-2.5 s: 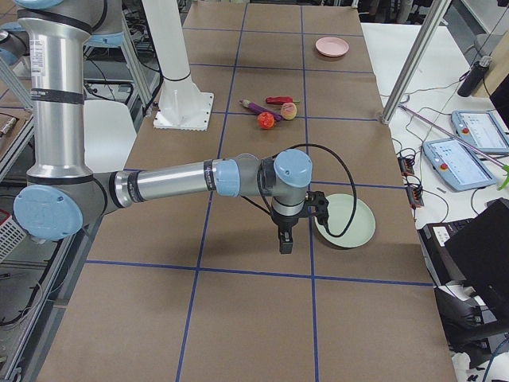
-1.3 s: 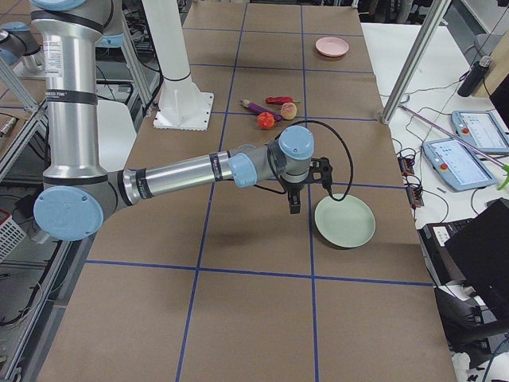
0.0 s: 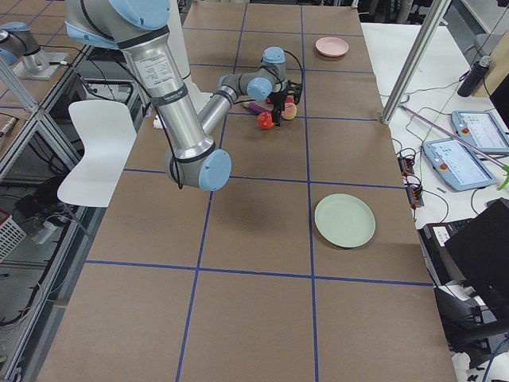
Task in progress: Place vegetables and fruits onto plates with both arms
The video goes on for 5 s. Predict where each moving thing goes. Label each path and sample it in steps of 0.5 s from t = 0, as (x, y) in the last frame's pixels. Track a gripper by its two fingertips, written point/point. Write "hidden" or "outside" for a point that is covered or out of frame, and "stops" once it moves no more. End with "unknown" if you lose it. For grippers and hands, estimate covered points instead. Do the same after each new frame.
red pomegranate: (266, 121) (266, 121) (266, 121) (266, 120) (266, 118) (282, 132) (305, 153) (329, 174) (336, 191) (332, 204) (337, 202)
robot's right gripper: (282, 112)/(278, 126) (277, 111)/(273, 124) (271, 110)/(267, 123) (268, 111)/(264, 124) (269, 112)/(266, 124) (279, 108)/(276, 118) (308, 114)/(308, 124) (334, 154)/(336, 167) (341, 193)/(346, 207) (340, 176)/(344, 195) (330, 125)/(327, 142)

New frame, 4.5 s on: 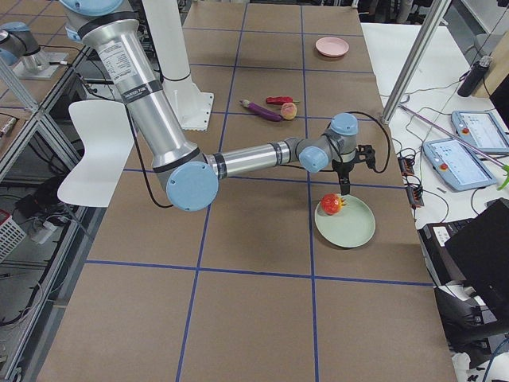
yellow-pink peach: (289, 111) (289, 111) (289, 111) (289, 111) (289, 111) (291, 108) (293, 104) (302, 108) (330, 128) (348, 174) (345, 207)
robot's right gripper: (340, 174)/(343, 192) (329, 124)/(326, 140) (310, 100)/(305, 113) (297, 101)/(294, 114) (291, 103)/(288, 115) (288, 104)/(286, 116) (288, 101)/(286, 112) (300, 97)/(298, 108) (327, 120)/(327, 132) (343, 162)/(348, 176) (345, 208)/(351, 225)

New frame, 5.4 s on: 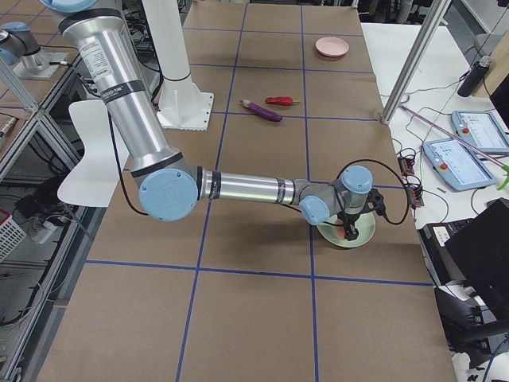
red chili pepper: (281, 100) (281, 100) (281, 100) (281, 100) (281, 100) (281, 100) (281, 100) (281, 100) (281, 100) (290, 91) (306, 75)
robot's left gripper: outside outside outside (298, 4)/(290, 8) (302, 24)/(297, 28) (300, 43)/(297, 49) (289, 65)/(287, 70) (284, 84)/(284, 92) (286, 97)/(286, 106) (287, 100)/(287, 106) (299, 92)/(299, 96)
robot's right gripper: (341, 219)/(347, 236) (340, 211)/(348, 232) (343, 197)/(351, 218) (338, 198)/(346, 220) (334, 201)/(342, 223) (324, 207)/(330, 231) (299, 224)/(307, 249) (283, 239)/(291, 265) stops

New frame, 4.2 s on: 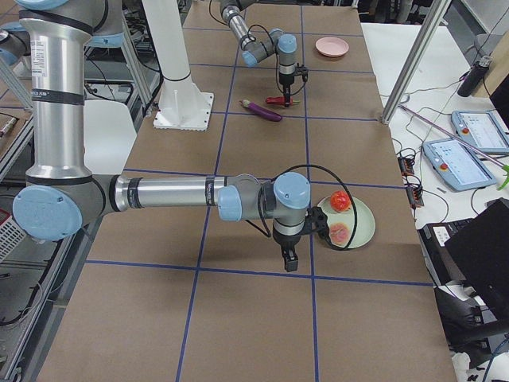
red chili pepper: (281, 100) (296, 85) (311, 70) (327, 54) (328, 51) stops
purple eggplant: (262, 111) (262, 111) (262, 111) (262, 111) (262, 111) (262, 111) (262, 111) (262, 111) (262, 111) (265, 108) (275, 98)
robot's left gripper: (286, 99)/(286, 107) (289, 99)/(290, 103) (308, 84)/(308, 88) (332, 57)/(330, 61) (339, 42)/(336, 46) (341, 38)/(335, 46) (340, 38)/(335, 48) (322, 62)/(317, 71) (294, 90)/(289, 98) (273, 108)/(266, 116) (269, 112)/(264, 117)

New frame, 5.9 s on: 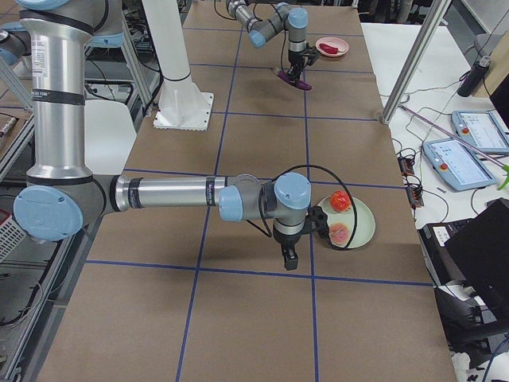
purple eggplant: (293, 80) (322, 54) (333, 38) (332, 32) (327, 39) stops
robot's left gripper: (299, 81)/(295, 85) (330, 57)/(326, 61) (341, 35)/(337, 39) (334, 32)/(331, 36) (333, 35)/(330, 41) (336, 32)/(330, 42) (335, 27)/(329, 37) (319, 10)/(315, 18) (294, 0)/(291, 8) outside outside

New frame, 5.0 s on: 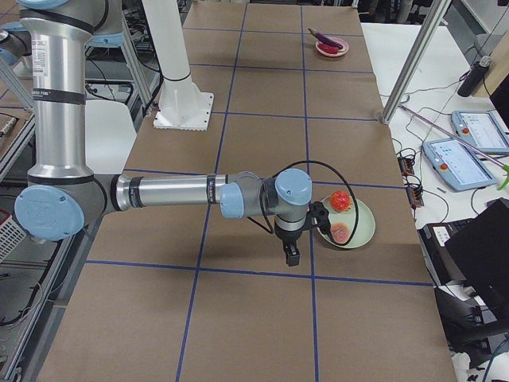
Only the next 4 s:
robot's right gripper: (283, 235)/(290, 261) (282, 235)/(289, 262) (282, 235)/(289, 261) (283, 231)/(290, 257) (283, 233)/(289, 259) (279, 236)/(284, 263) (277, 239)/(281, 266) stops

